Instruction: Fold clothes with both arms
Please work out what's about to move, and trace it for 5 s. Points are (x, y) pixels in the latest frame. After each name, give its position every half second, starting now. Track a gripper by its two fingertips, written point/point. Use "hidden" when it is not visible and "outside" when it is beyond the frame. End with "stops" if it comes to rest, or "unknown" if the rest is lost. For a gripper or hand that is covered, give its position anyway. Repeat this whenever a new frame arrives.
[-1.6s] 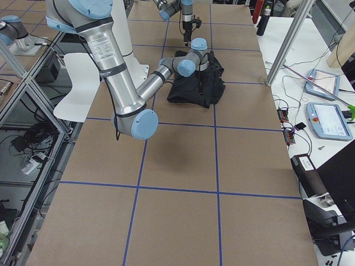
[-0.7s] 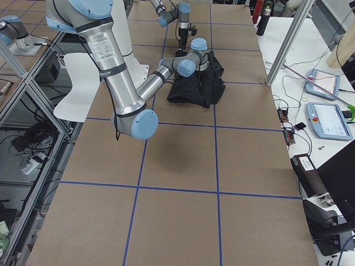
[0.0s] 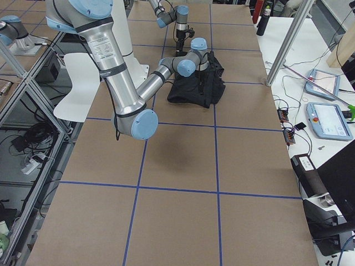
black t-shirt: (197, 80) (197, 79) (197, 78) (201, 74) (209, 68) (220, 64) stops
robot's left gripper: (181, 52)/(178, 55) (180, 53)/(178, 55) (180, 52)/(180, 52) (196, 43)/(196, 44) (220, 44)/(220, 45) (234, 40)/(234, 41) (239, 28)/(236, 34) (235, 24)/(231, 30) stops
robot's right gripper: (203, 84)/(202, 94) (203, 84)/(202, 94) (203, 83)/(202, 94) (203, 83)/(202, 93) (203, 83)/(202, 93) (203, 83)/(202, 93) (202, 81)/(200, 92) (206, 75)/(203, 84) (208, 75)/(205, 84) (204, 77)/(202, 85) (202, 80)/(200, 86)

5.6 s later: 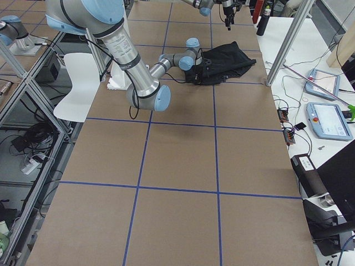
black t-shirt: (220, 65) (217, 67) (213, 69) (208, 71) (203, 73) (200, 74) stops
robot's right gripper: (201, 81)/(200, 85) (200, 82)/(200, 82) (197, 87)/(197, 87) (185, 84)/(185, 85) (173, 80)/(173, 81) (172, 81)/(172, 83) (188, 74)/(186, 82) (196, 76)/(195, 82) (194, 81)/(194, 86) stops

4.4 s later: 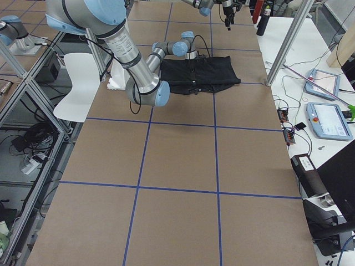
robot's right gripper: (194, 80)/(194, 85) (194, 80)/(195, 85) (194, 81)/(195, 86) (194, 84)/(195, 88) (193, 90)/(194, 94) (191, 88)/(193, 93) (183, 77)/(185, 83) (168, 76)/(170, 81) (164, 80)/(166, 83) stops

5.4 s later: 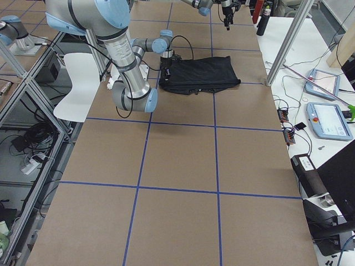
robot's right gripper: (166, 83)/(166, 83) (163, 87)/(163, 87) (158, 88)/(158, 89) (168, 82)/(169, 87) (179, 77)/(181, 84) (178, 81)/(180, 86) (175, 83)/(178, 88) (174, 86)/(176, 90) (175, 89)/(178, 94) (177, 96)/(181, 101) (184, 85)/(188, 90)

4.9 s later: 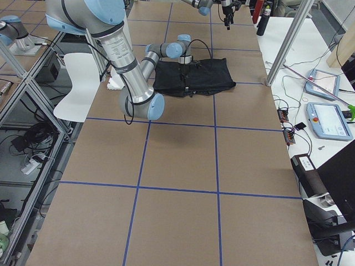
robot's left gripper: (232, 24)/(228, 30) (232, 24)/(228, 30) (231, 24)/(228, 30) (231, 24)/(228, 30) (231, 24)/(228, 30) (232, 24)/(228, 30) (225, 23)/(223, 28) (201, 32)/(200, 34) (177, 44)/(178, 46) (165, 53)/(167, 54) (163, 58)/(166, 59)
robot's right gripper: (183, 86)/(187, 91) (189, 84)/(192, 90) (189, 86)/(192, 91) (189, 88)/(193, 92) (193, 94)/(197, 99) (196, 94)/(201, 99) (195, 87)/(198, 93) (184, 80)/(186, 88) (179, 80)/(180, 90) stops

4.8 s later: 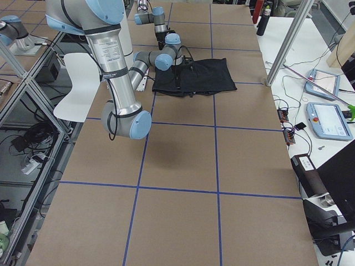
robot's left gripper: (163, 56)/(166, 58) (161, 59)/(164, 61) (158, 62)/(161, 63) (158, 63)/(159, 64) stops
robot's right gripper: (179, 80)/(179, 89) (179, 79)/(179, 89) (179, 79)/(179, 89) (179, 79)/(179, 89) (179, 79)/(179, 89) (175, 79)/(174, 89) (171, 81)/(169, 90) (170, 86)/(168, 94) (169, 88)/(168, 95) stops

